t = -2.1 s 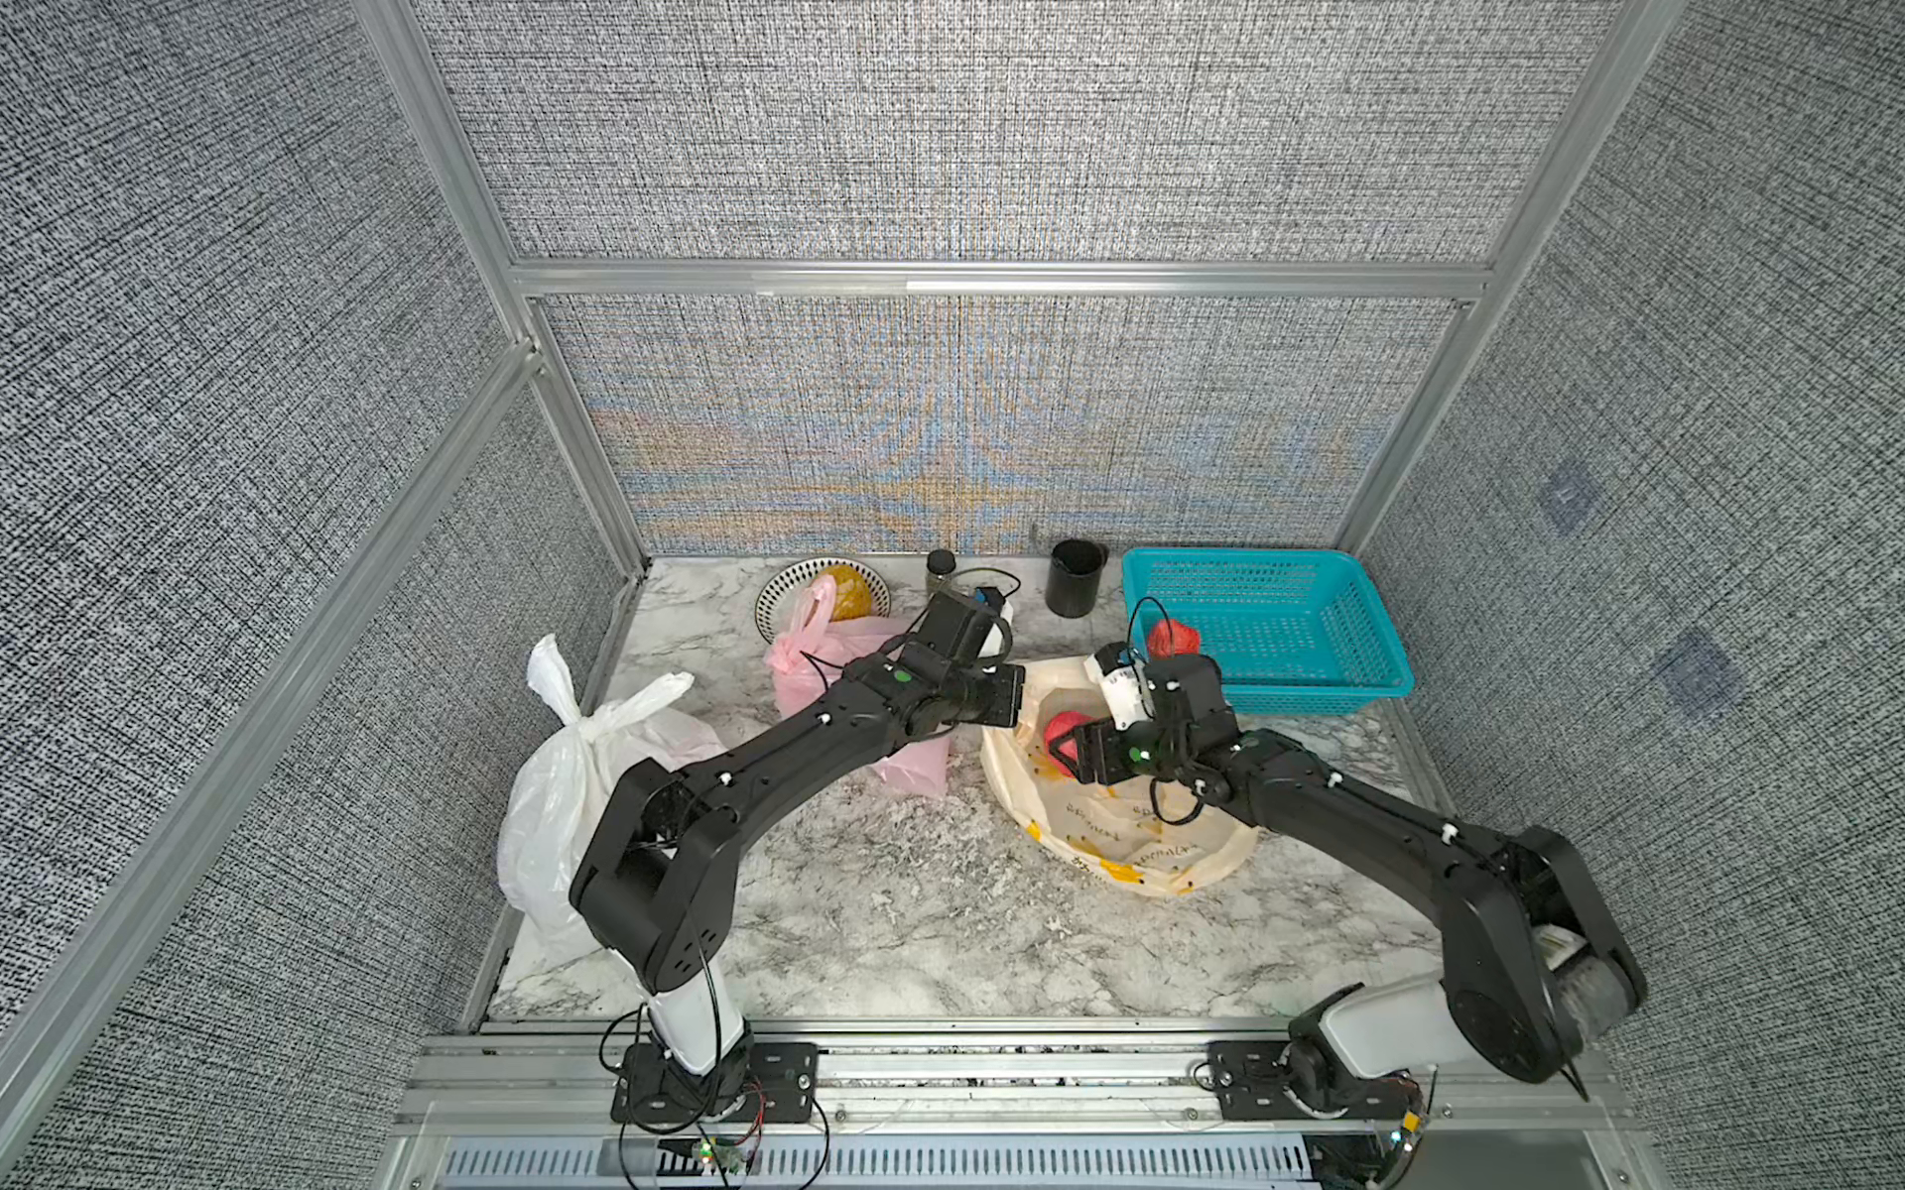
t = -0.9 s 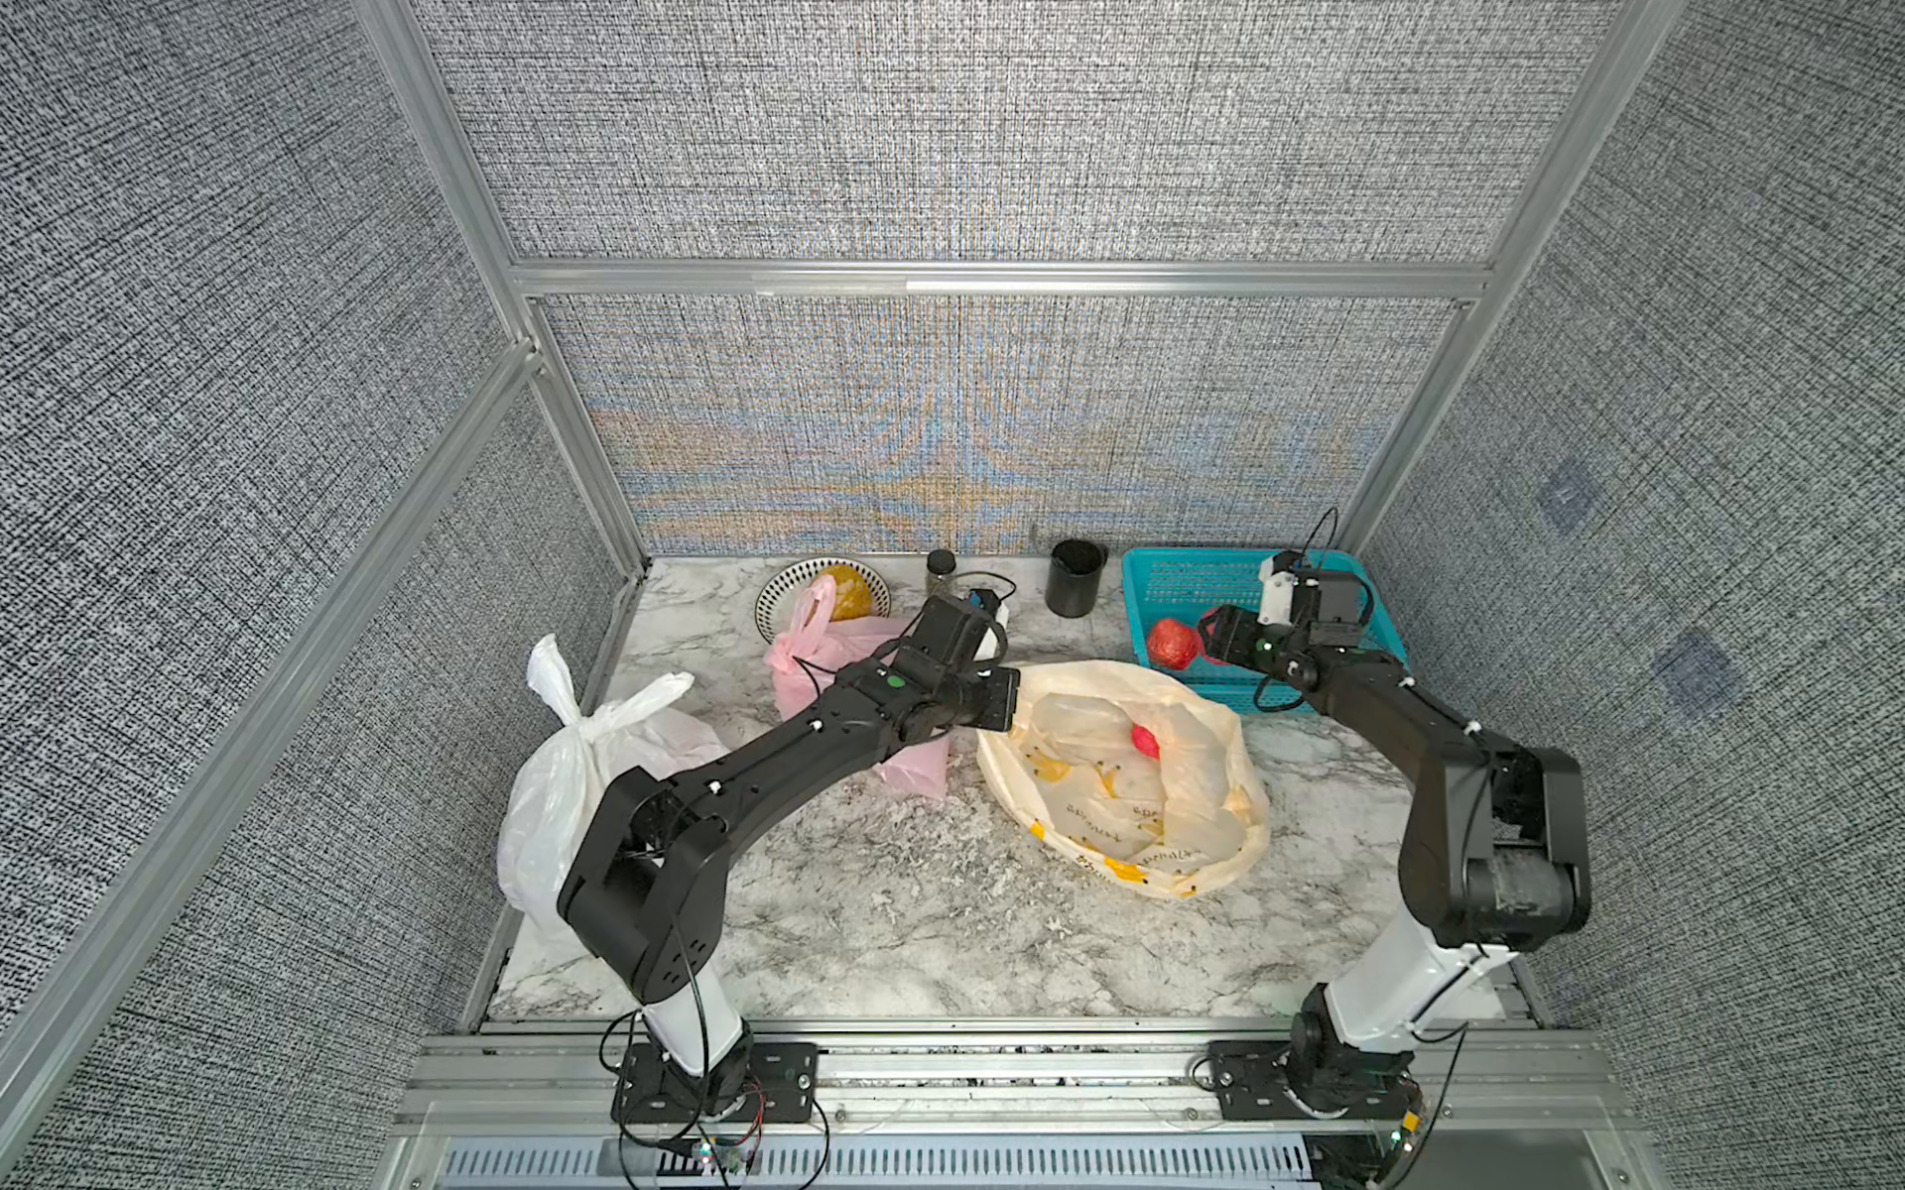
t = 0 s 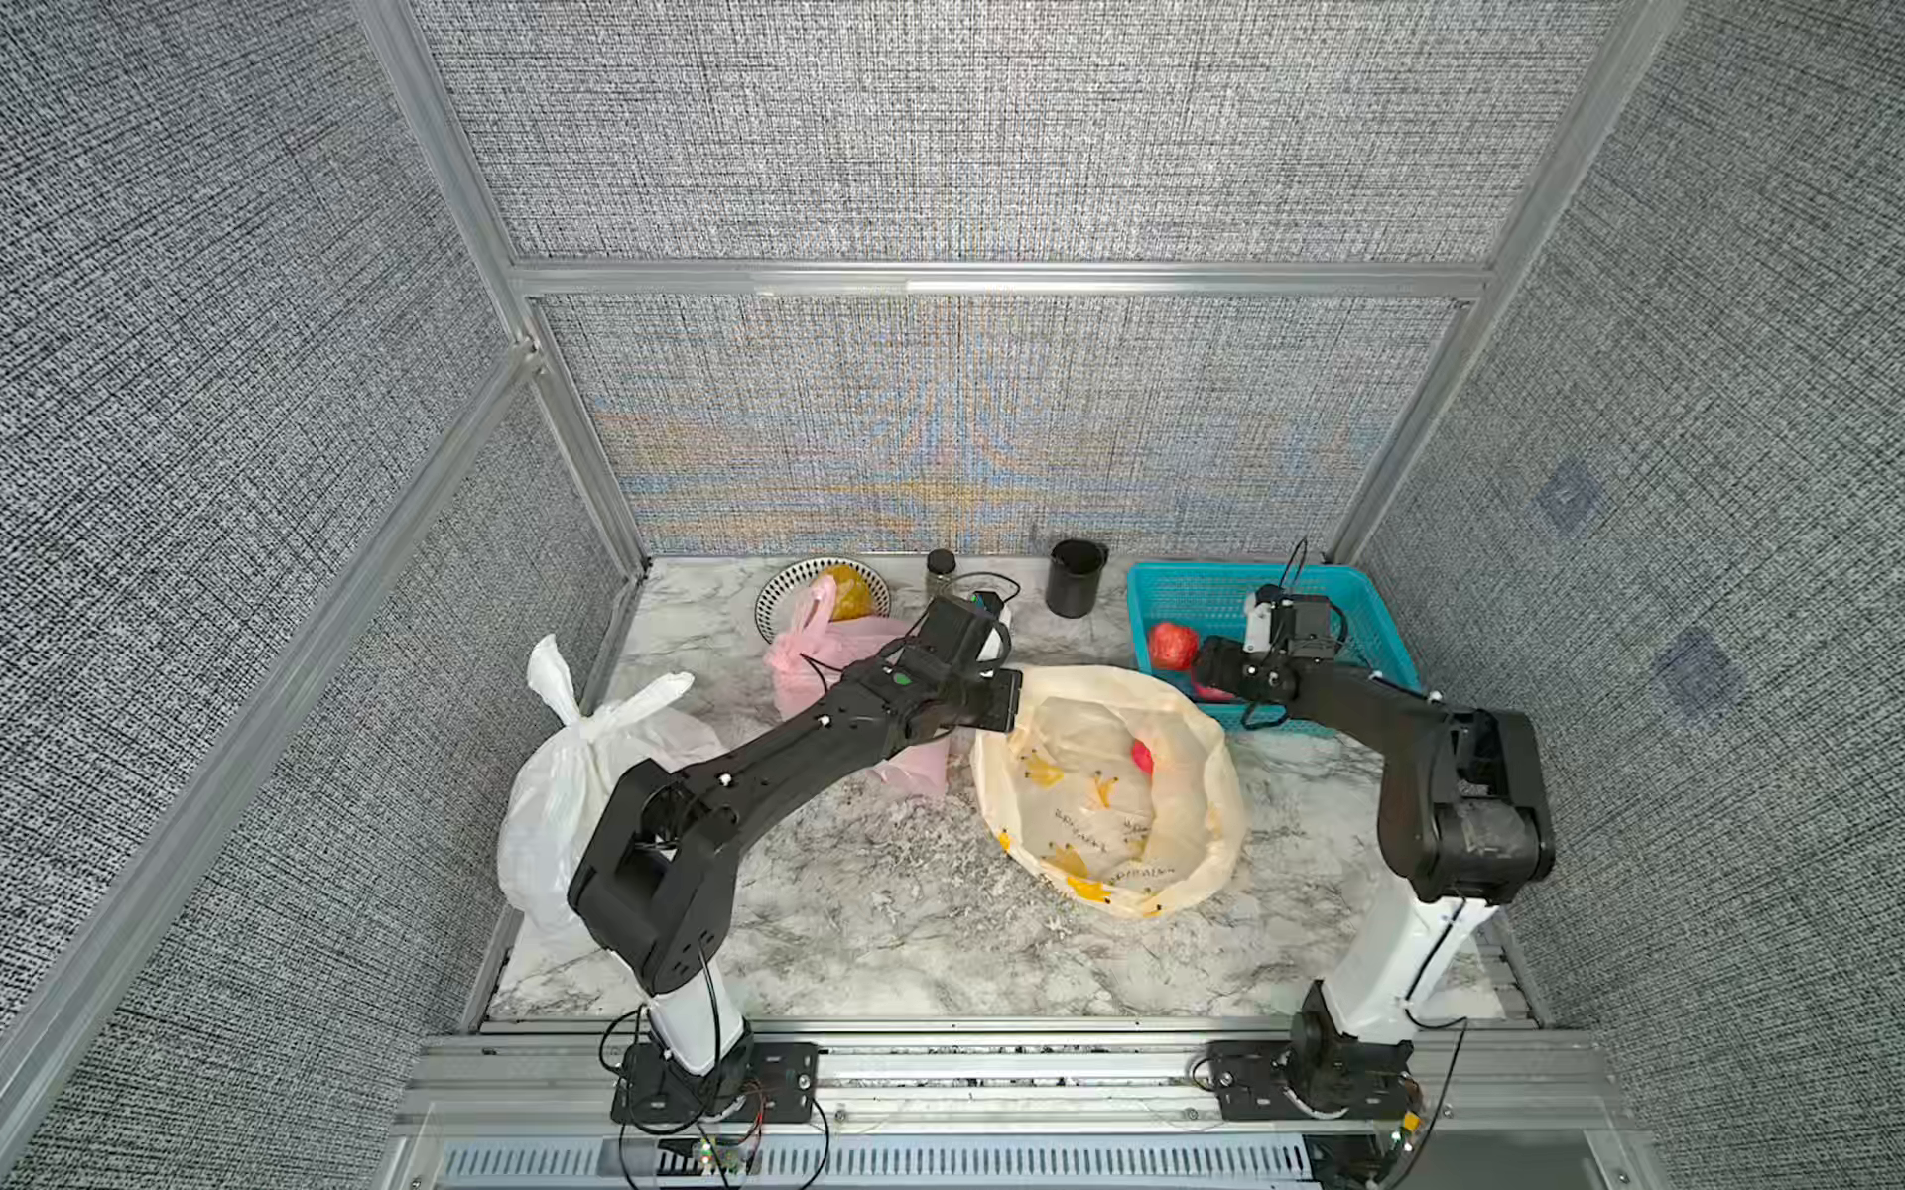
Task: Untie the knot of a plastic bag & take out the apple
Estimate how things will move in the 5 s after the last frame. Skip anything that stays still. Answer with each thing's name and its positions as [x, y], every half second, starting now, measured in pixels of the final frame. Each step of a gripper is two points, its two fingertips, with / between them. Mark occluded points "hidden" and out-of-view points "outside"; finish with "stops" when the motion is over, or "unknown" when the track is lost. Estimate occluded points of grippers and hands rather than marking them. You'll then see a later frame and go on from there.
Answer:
robot's right gripper: [1193, 660]/[1241, 674] [1197, 612]/[1255, 625] [1149, 650]/[1194, 645] [1082, 764]/[1128, 750] [1125, 754]/[1187, 753] [1139, 760]/[1203, 763] [1144, 754]/[1194, 757] [1090, 816]/[1124, 809] [1107, 784]/[1156, 778] [1144, 757]/[1203, 759] [1183, 750]/[1184, 750]

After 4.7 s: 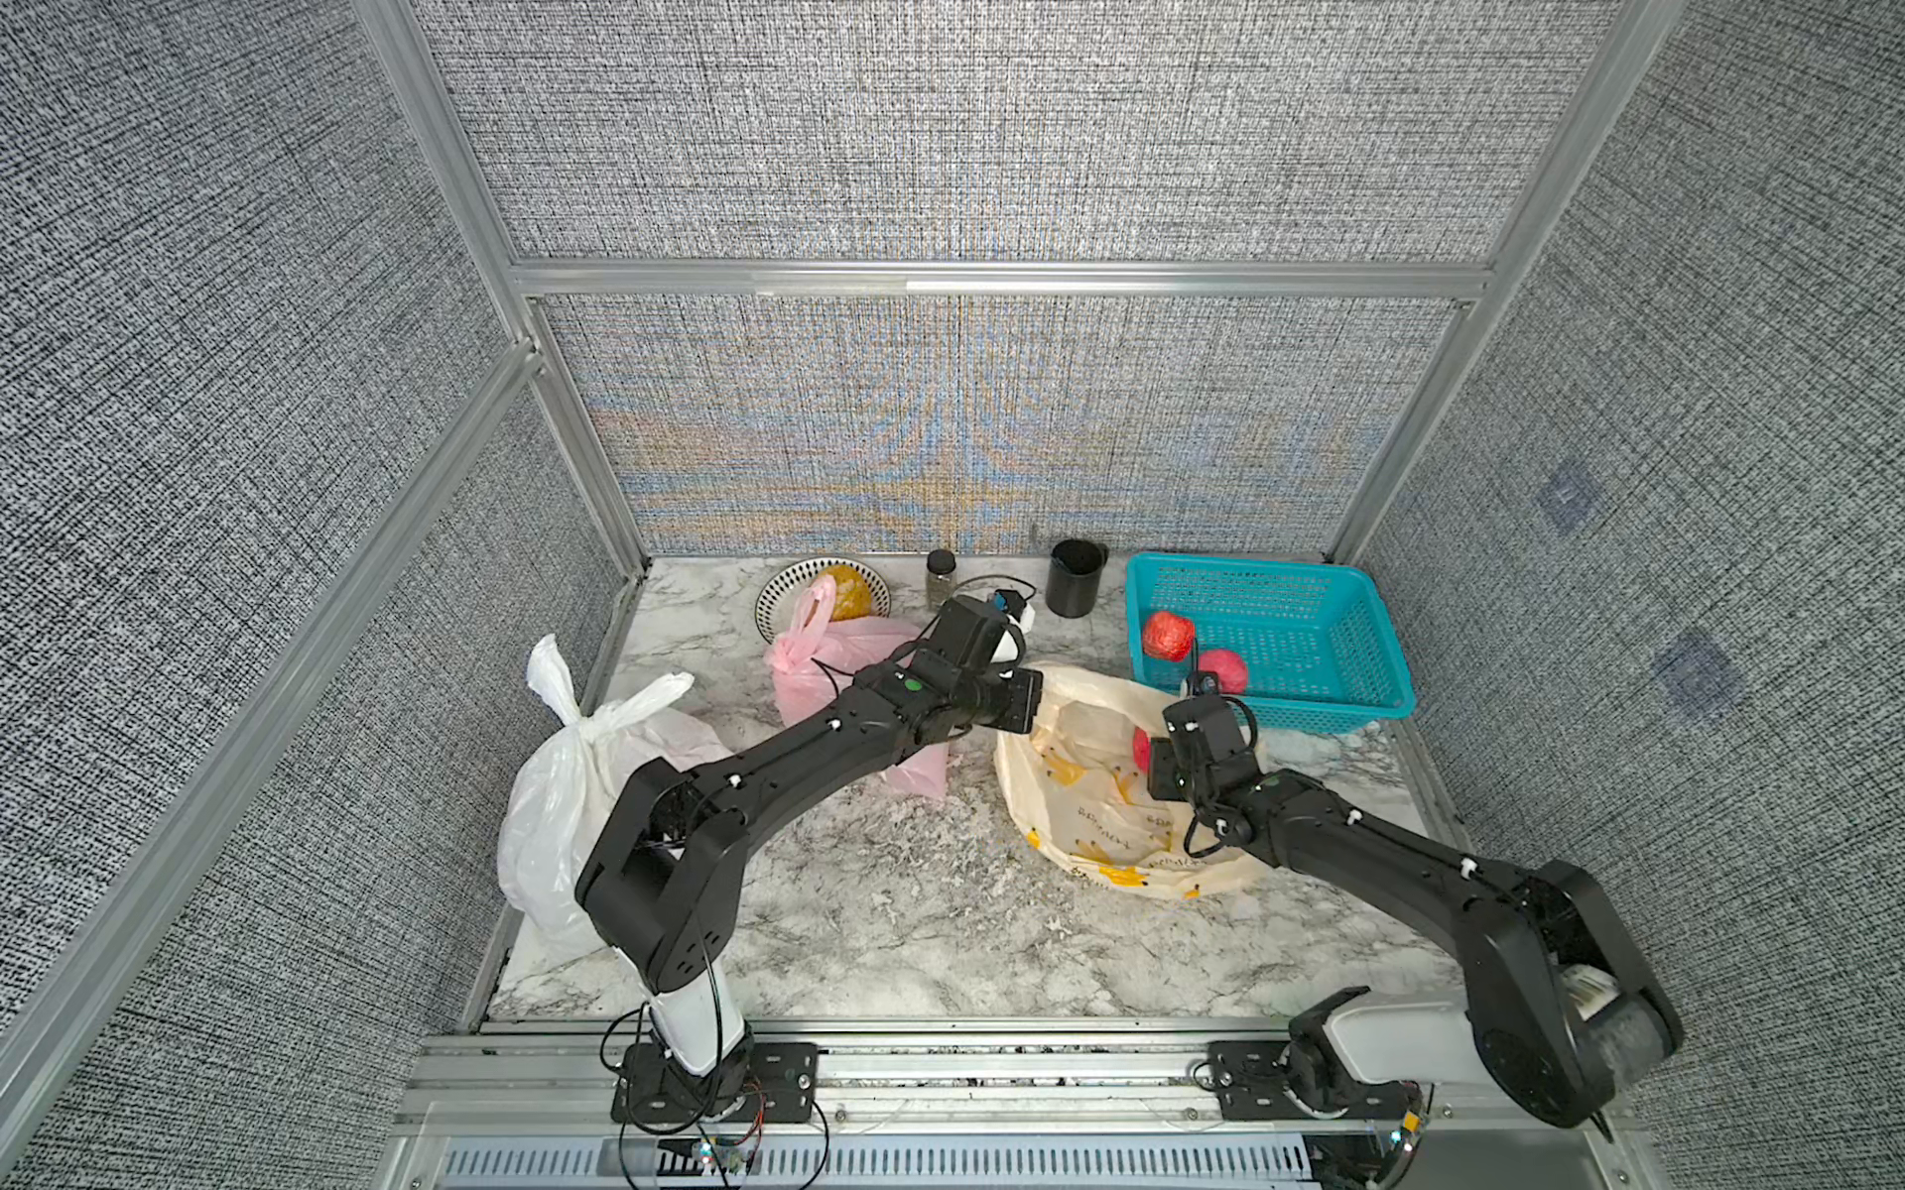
pinkish-red apple: [1155, 750] [1155, 747] [1127, 752] [1122, 753] [1122, 753] [1122, 753] [1122, 753] [1119, 753] [1095, 741] [1060, 765] [1064, 754]
cream plastic bag with orange print: [1131, 785] [1131, 785] [1116, 775] [1113, 776] [1104, 782] [1104, 786] [1104, 788] [1098, 788] stops
robot's left gripper: [1039, 697]/[1040, 697] [1036, 694]/[1044, 696] [1004, 673]/[1070, 704] [1007, 656]/[1066, 709] [1008, 617]/[1062, 681] [1073, 621]/[1099, 698] [1078, 639]/[1088, 714] [1080, 669]/[1080, 671] [1049, 678]/[1050, 679] [1017, 754]/[1018, 754] [1030, 707]/[1031, 708]
robot's right gripper: [1157, 753]/[1200, 755] [1184, 747]/[1185, 747] [1140, 729]/[1141, 729] [1127, 743]/[1129, 742] [1132, 743]/[1157, 733] [1135, 740]/[1164, 729] [1147, 734]/[1177, 724] [1137, 737]/[1162, 728] [1094, 764]/[1116, 755] [1077, 763]/[1101, 755] [1053, 758]/[1078, 748]

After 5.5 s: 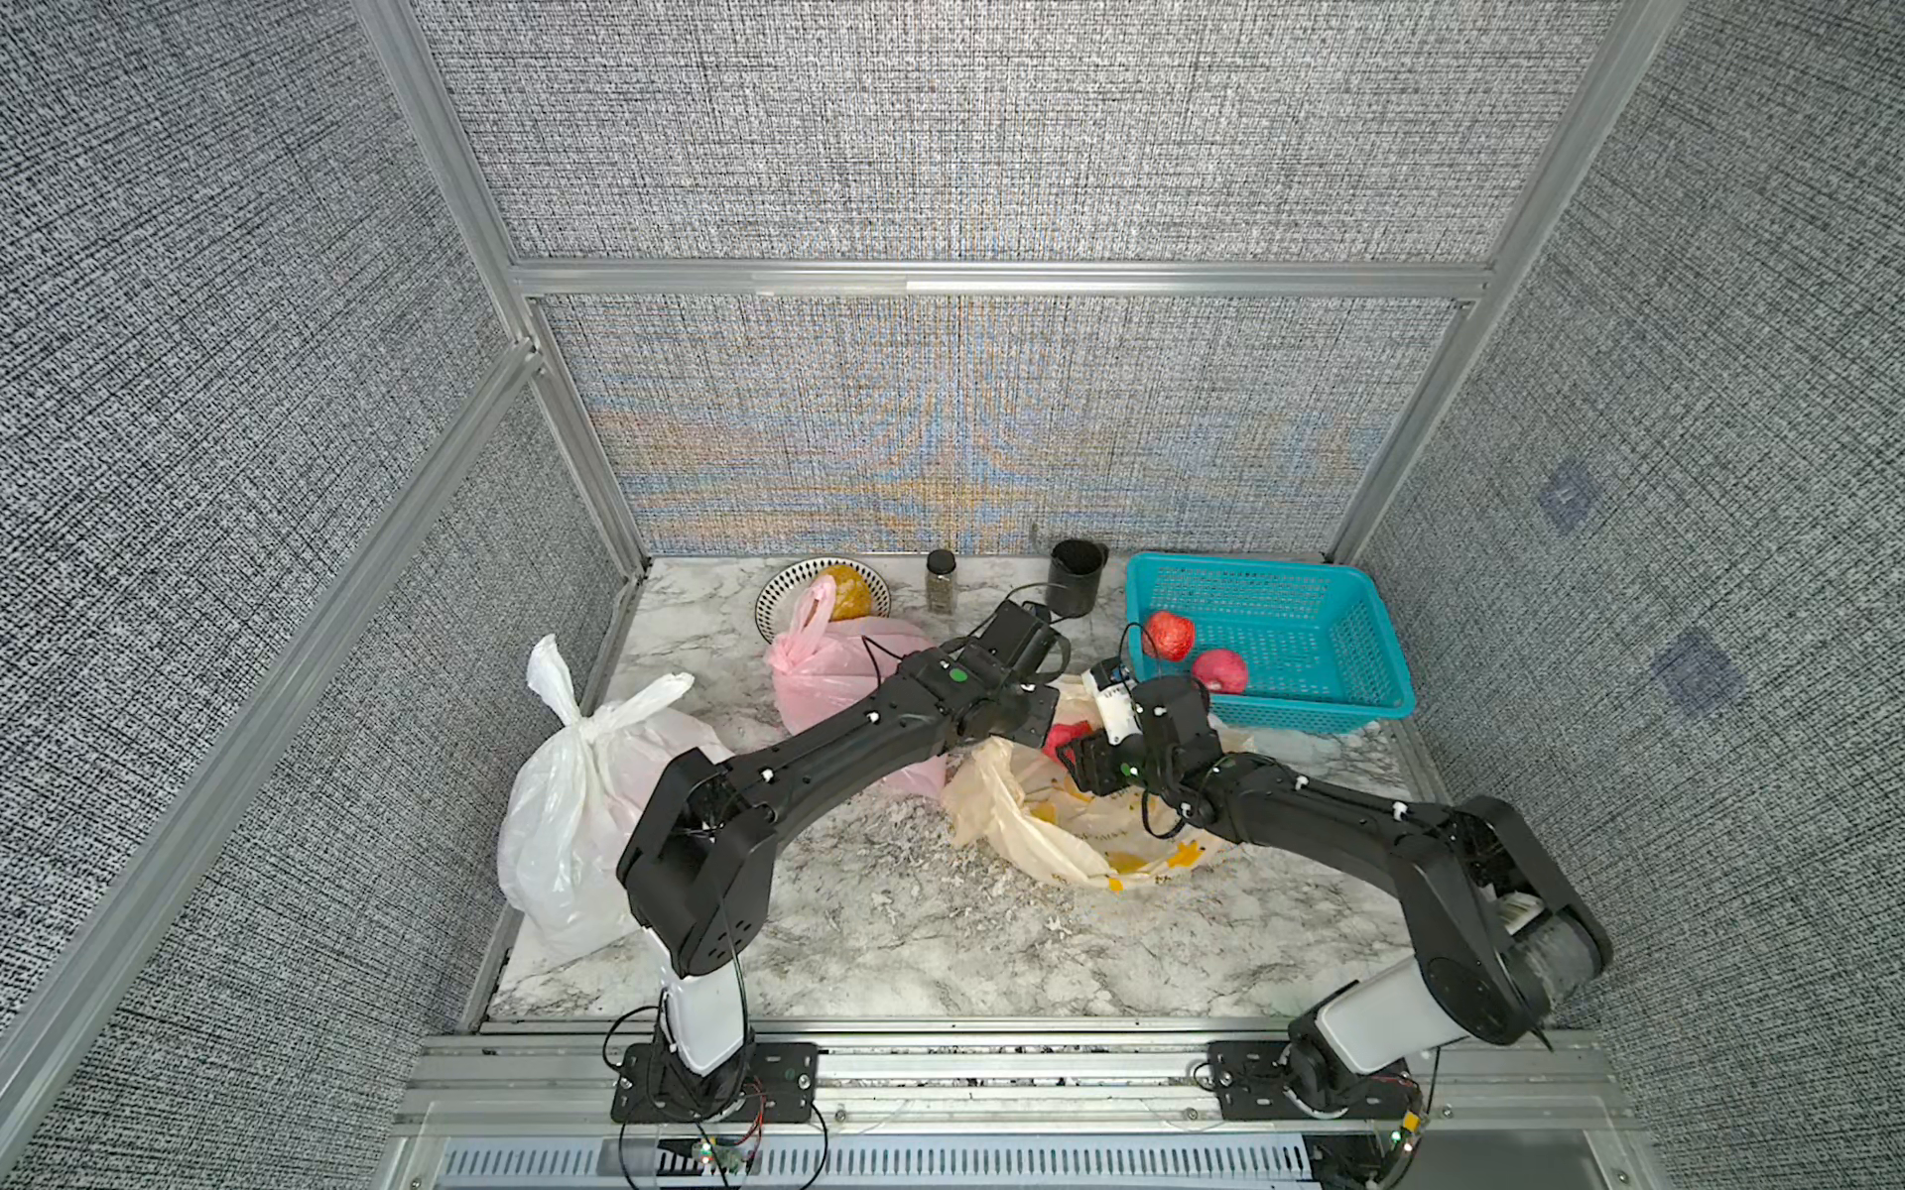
pinkish-red apple: [1069, 744] [1074, 741] [1077, 738] [1077, 738] [1075, 738] [1077, 738] [1080, 735] [1078, 732] [1068, 756] [1107, 726] [1187, 656]
robot's right gripper: [1057, 750]/[1095, 737] [1049, 751]/[1097, 737] [1043, 737]/[1087, 726] [1049, 737]/[1082, 728] [1047, 755]/[1082, 743] [1041, 729]/[1091, 722] [1055, 720]/[1089, 718] [1053, 728]/[1086, 723] [1049, 769]/[1078, 759] [1088, 744]/[1120, 733] [1189, 638]/[1226, 642]

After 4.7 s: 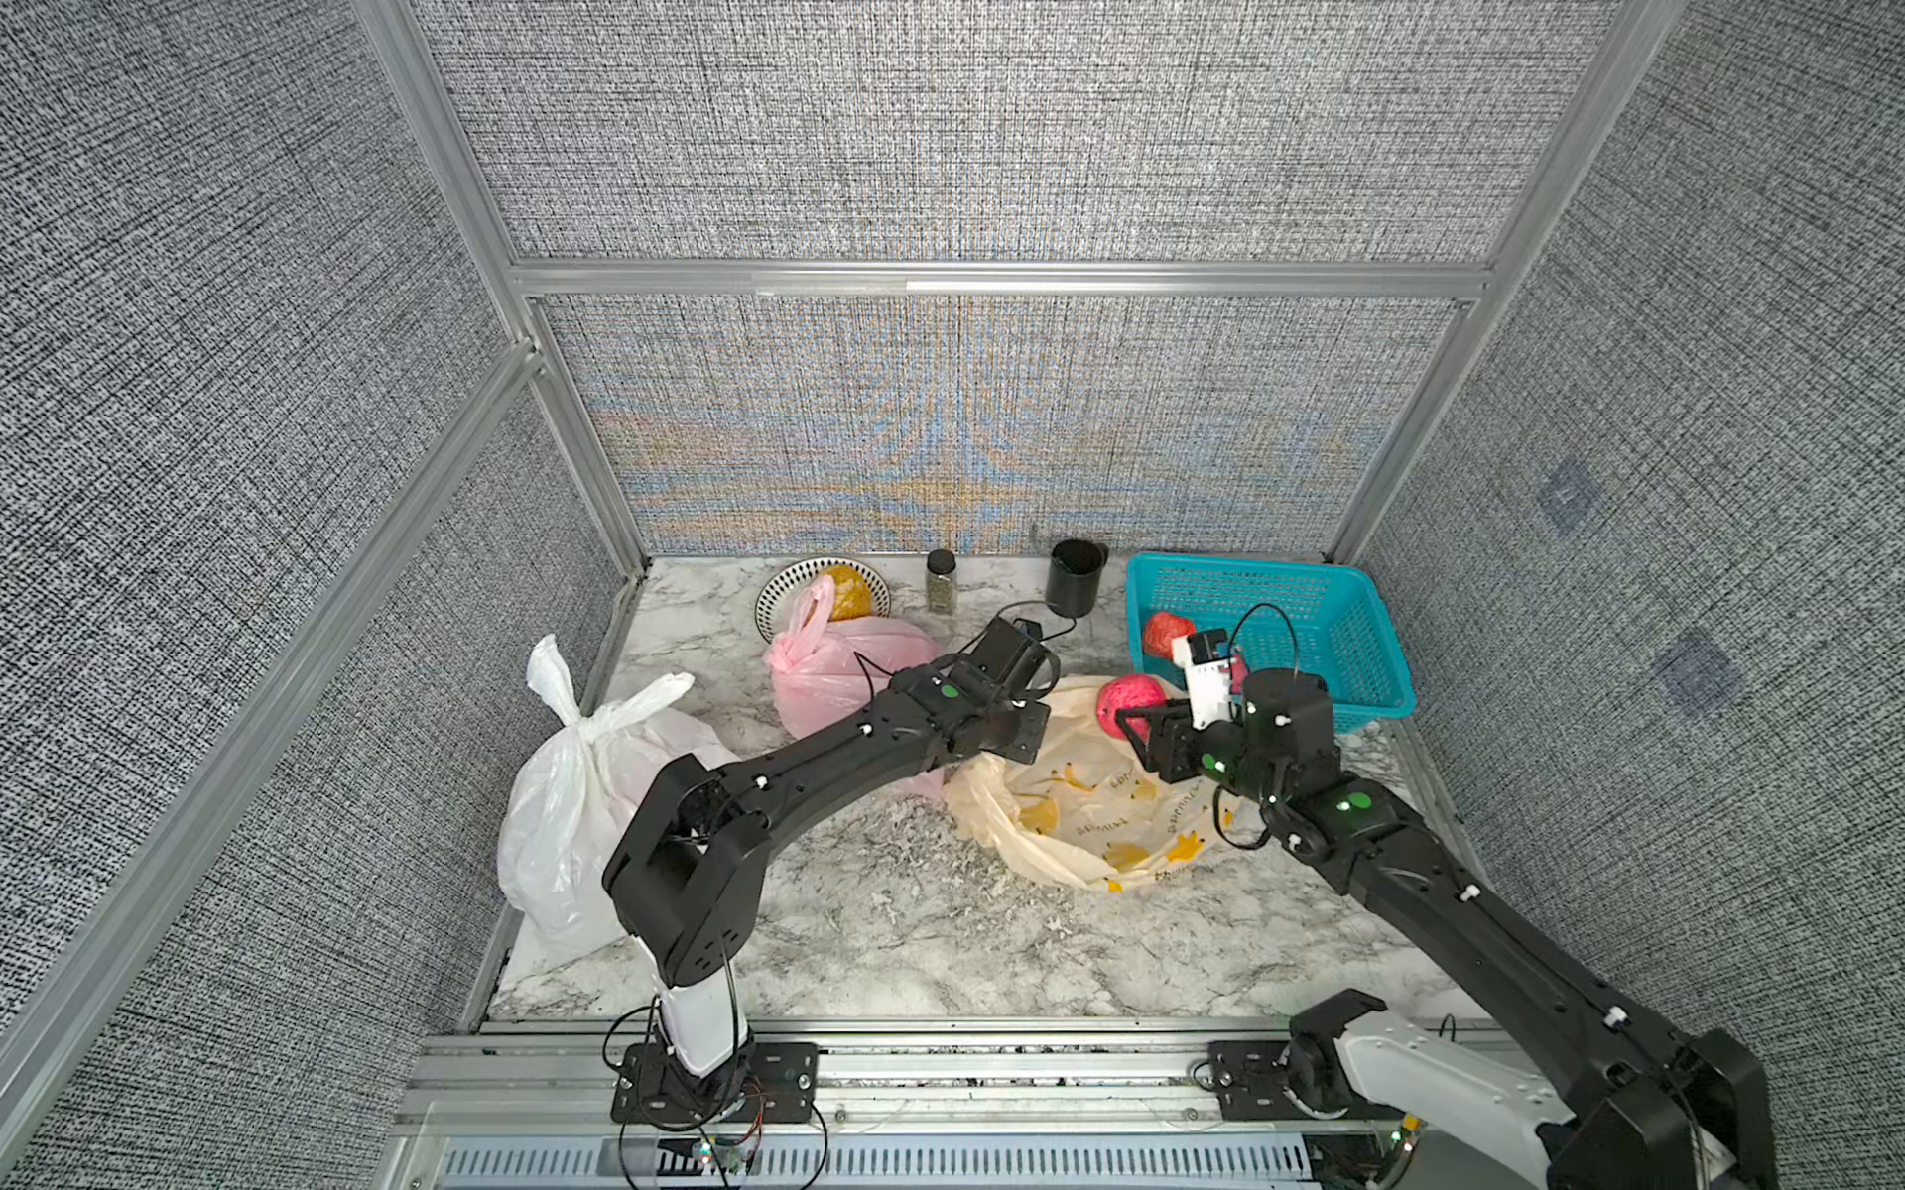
pinkish-red apple: [1128, 708] [1226, 622] stops
cream plastic bag with orange print: [1092, 782] [1095, 785] [1096, 786] [1100, 792] [1101, 794] [1101, 794] [1099, 799] [1145, 841] [1285, 884] [1369, 884] [1372, 884]
robot's left gripper: [1021, 725]/[1023, 726] [1022, 733]/[1023, 734] [1034, 735]/[1035, 735] [1039, 740]/[1043, 742] [1037, 739]/[1052, 746] [1024, 708]/[1061, 726] [941, 678]/[982, 687] [916, 708]/[953, 714] [936, 704]/[972, 712] [945, 702]/[981, 710] [954, 698]/[992, 707]
robot's right gripper: [1119, 715]/[1153, 707] [1212, 616]/[1248, 624] [1211, 607]/[1244, 617] [1200, 630]/[1235, 642] [1202, 609]/[1247, 622] [1161, 578]/[1207, 582] [966, 670]/[1002, 652] [1017, 788]/[1053, 781] [1210, 771]/[1247, 792] [1293, 681]/[1339, 705] [1203, 673]/[1241, 681]

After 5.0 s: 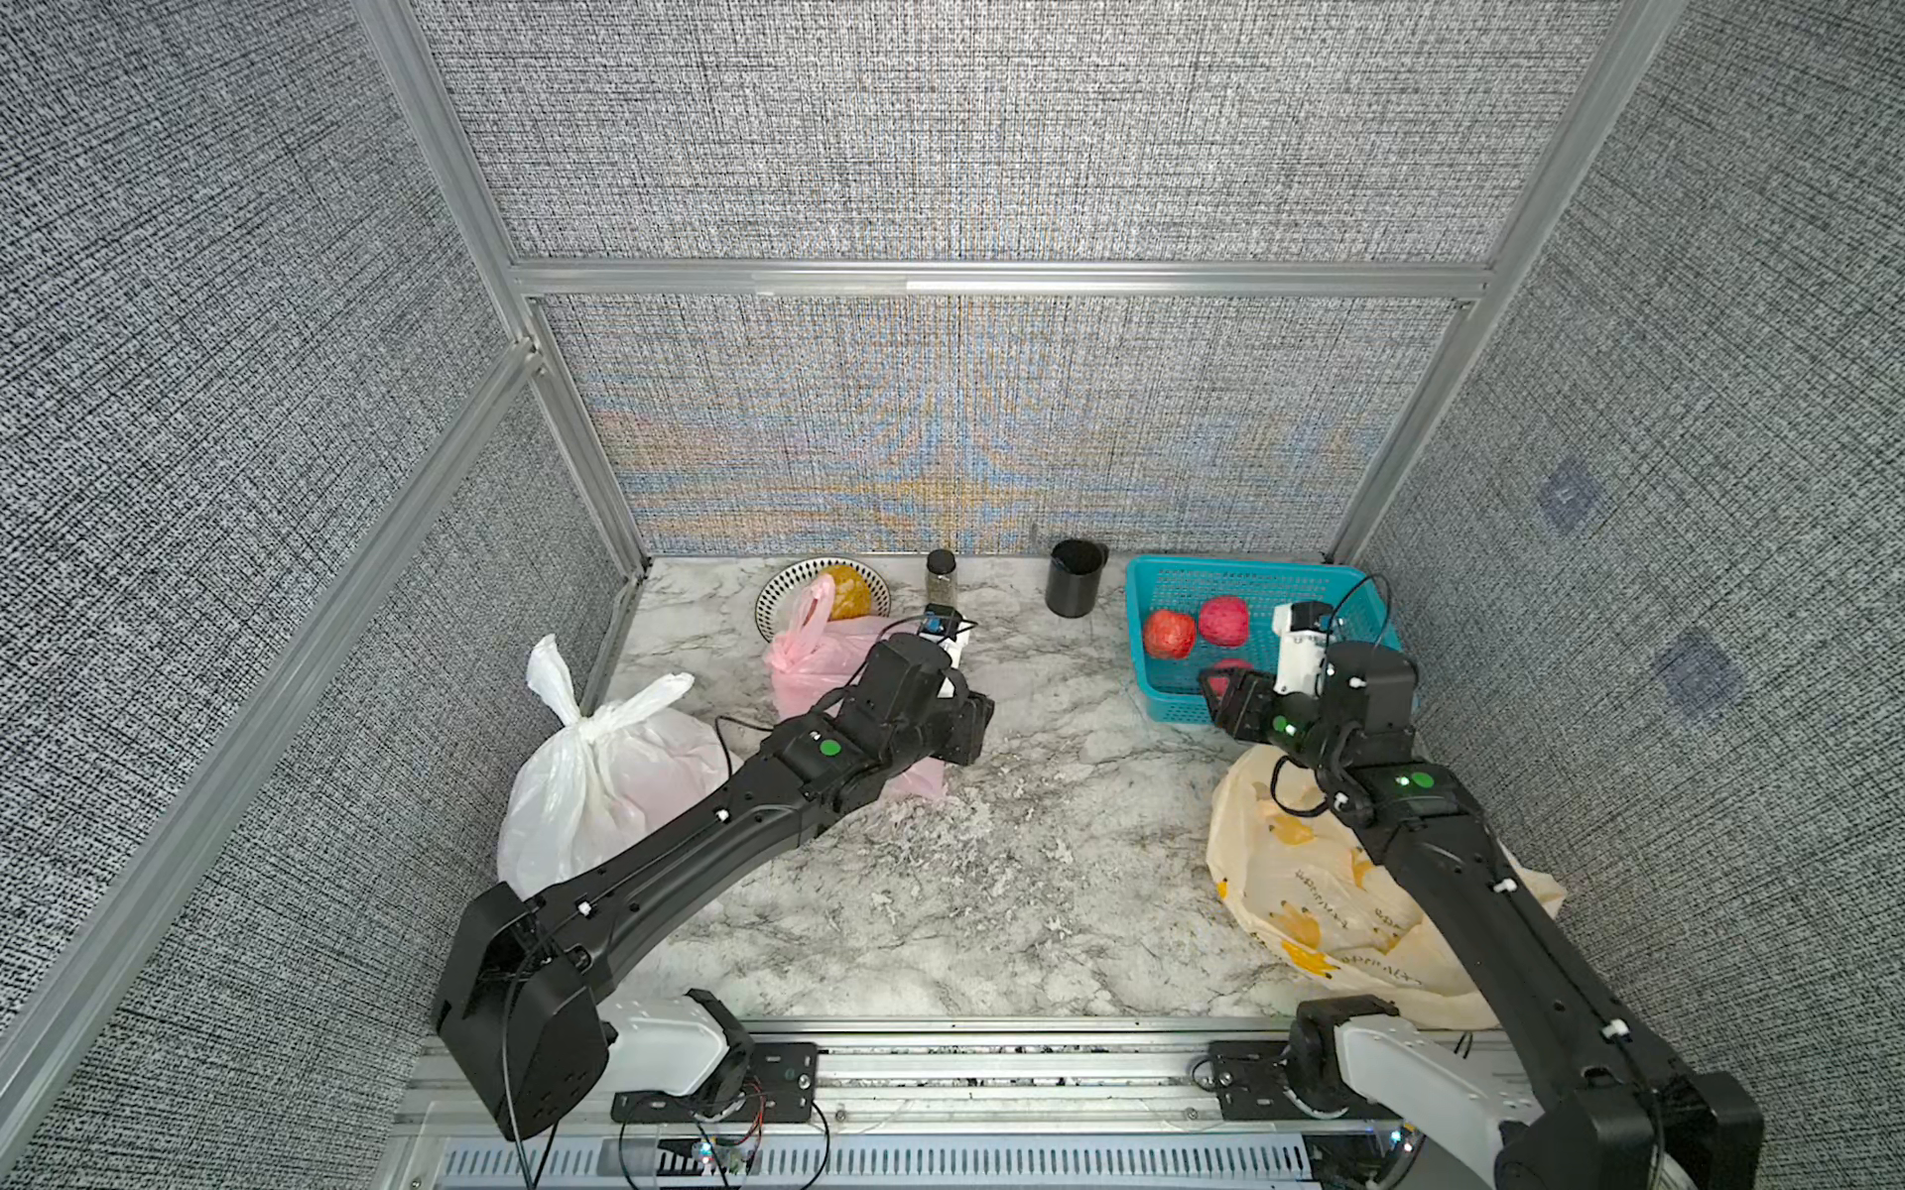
cream plastic bag with orange print: [1372, 884] [1423, 884] [1418, 875] stops
pink plastic bag: [863, 693] [863, 693] [868, 698] [872, 702] [873, 702] [884, 699] [939, 702] [1020, 771] [1027, 815] [1021, 810] [1018, 802]
robot's left gripper: [954, 698]/[992, 707] [959, 701]/[997, 711] [913, 692]/[964, 699] [801, 654]/[883, 647] [759, 686]/[835, 674] [810, 681]/[822, 679] [928, 652]/[929, 652] [1011, 718]/[1012, 720] [1030, 763]/[1031, 765] [1019, 750]/[1020, 752] [979, 744]/[980, 745]
robot's right gripper: [1203, 673]/[1241, 681] [1308, 808]/[1321, 822] [1313, 733]/[1332, 749] [1195, 688]/[1239, 699] [1127, 688]/[1170, 691] [1113, 687]/[1154, 688] [1089, 672]/[1125, 670] [1090, 675]/[1123, 669] [1053, 695]/[1080, 681] [1066, 739]/[1074, 734] [1114, 752]/[1115, 751]

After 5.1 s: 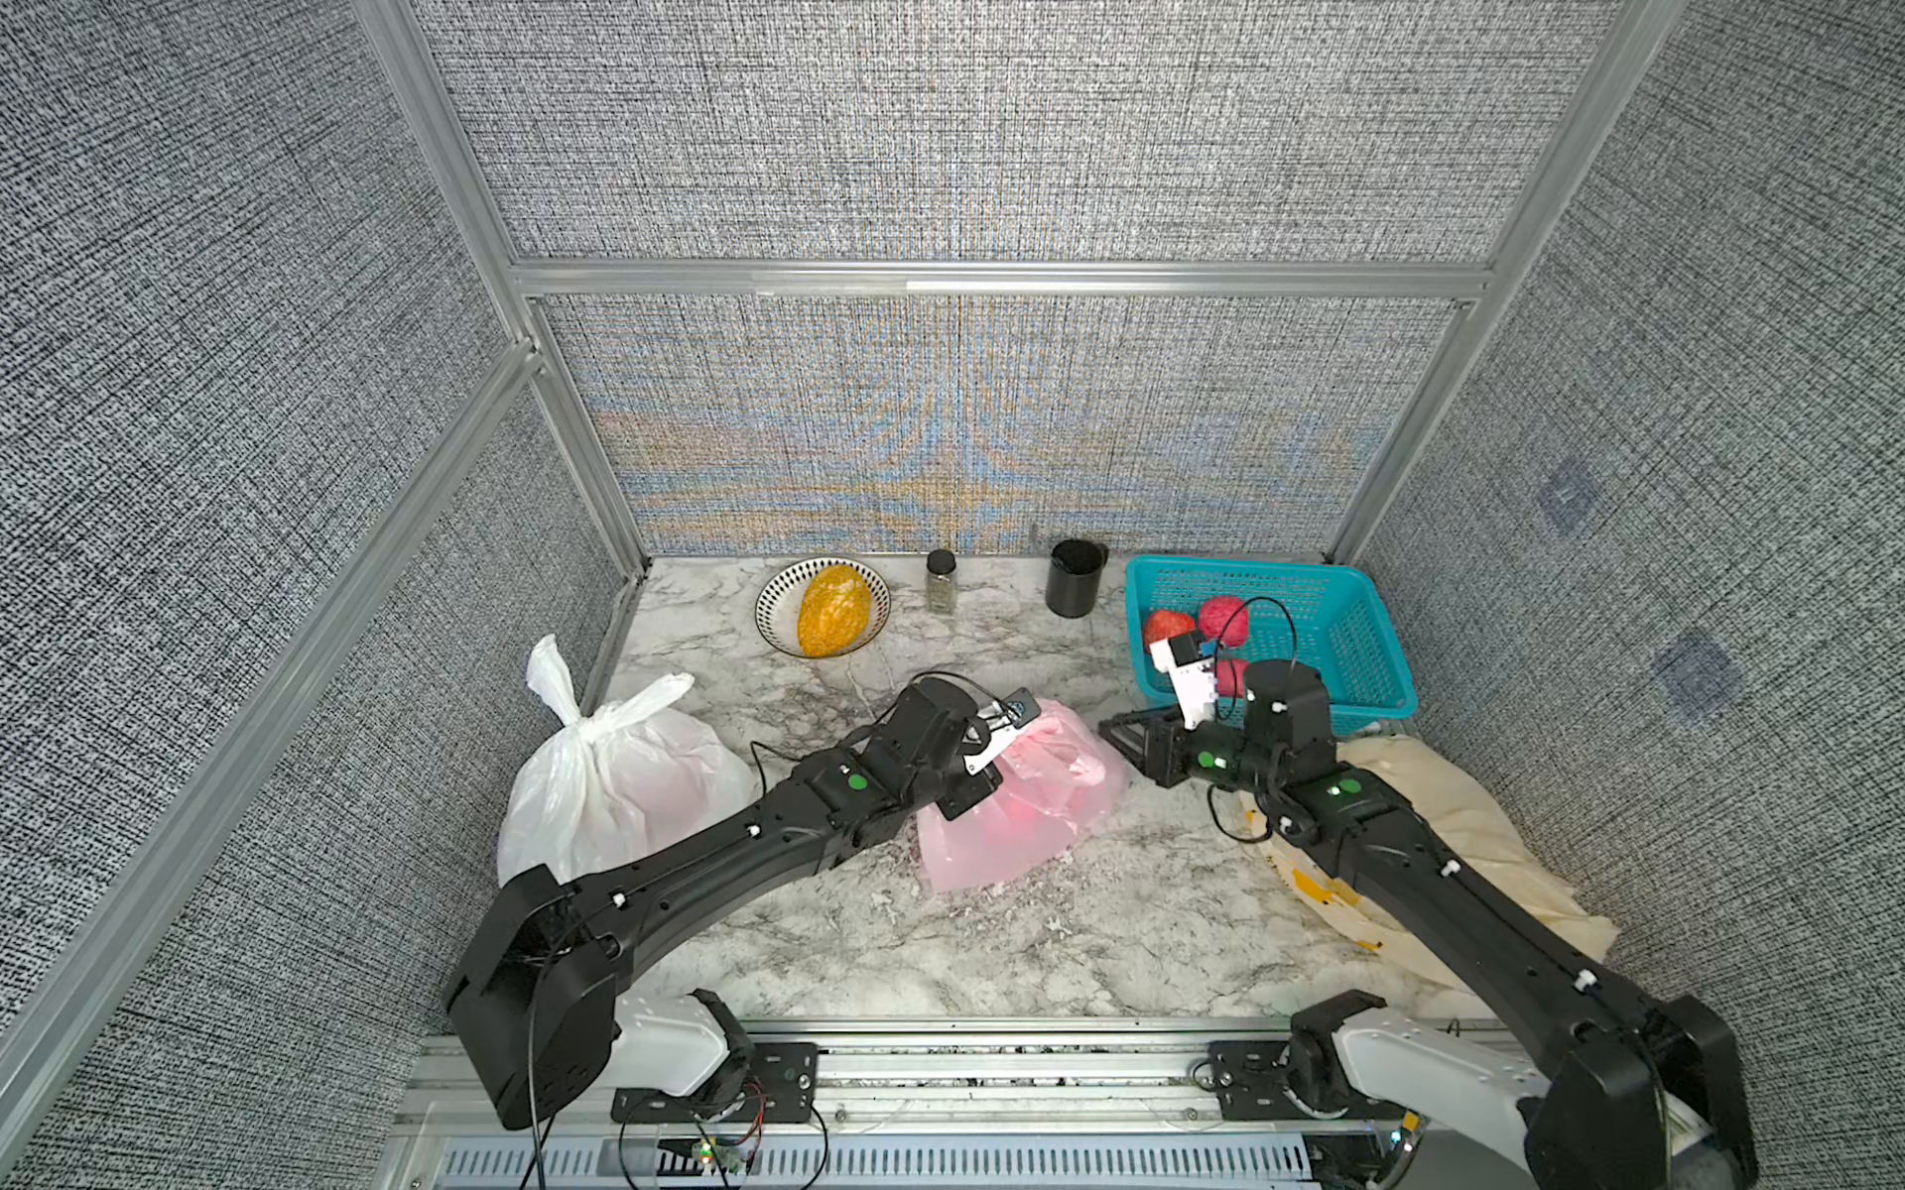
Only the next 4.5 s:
robot's left gripper: [986, 743]/[987, 745] [1000, 737]/[1001, 738] [1003, 736]/[1004, 737] [976, 689]/[1009, 723] [1000, 702]/[1044, 736] [1015, 716]/[1061, 739] [1028, 712]/[1030, 712] stops
robot's right gripper: [1100, 728]/[1112, 724] [1027, 718]/[1050, 698] [1053, 755]/[1054, 754] [1093, 762]/[1094, 762] [1080, 752]/[1081, 752] [1081, 757]/[1082, 756] [1090, 769]/[1117, 758] [1064, 709]/[1098, 686] [1045, 732]/[1067, 712] [1089, 744]/[1090, 743]

